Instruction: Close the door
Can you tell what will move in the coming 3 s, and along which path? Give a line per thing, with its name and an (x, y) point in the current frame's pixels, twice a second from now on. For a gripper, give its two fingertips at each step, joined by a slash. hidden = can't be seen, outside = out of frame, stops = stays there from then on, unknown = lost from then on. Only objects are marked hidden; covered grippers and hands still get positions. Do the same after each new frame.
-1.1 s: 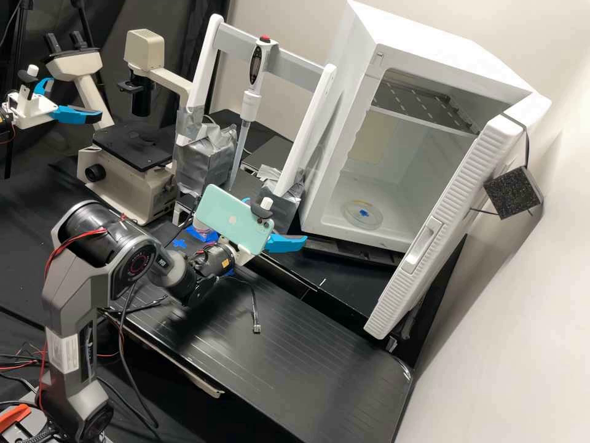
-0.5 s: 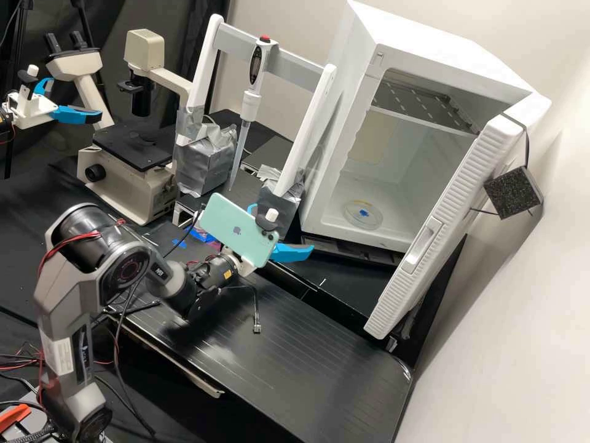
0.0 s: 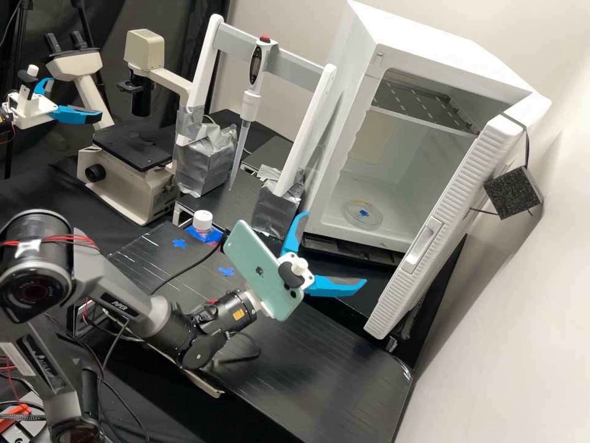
white incubator door: (456, 212) (456, 212) (456, 212) (443, 198) (429, 182) (423, 173) (416, 163)
robot's right gripper: (360, 286)/(299, 212) (405, 337)/(352, 243) (422, 319)/(366, 235) (406, 305)/(350, 226) (360, 252)/(293, 190) (346, 233)/(277, 178) (340, 209)/(267, 159)

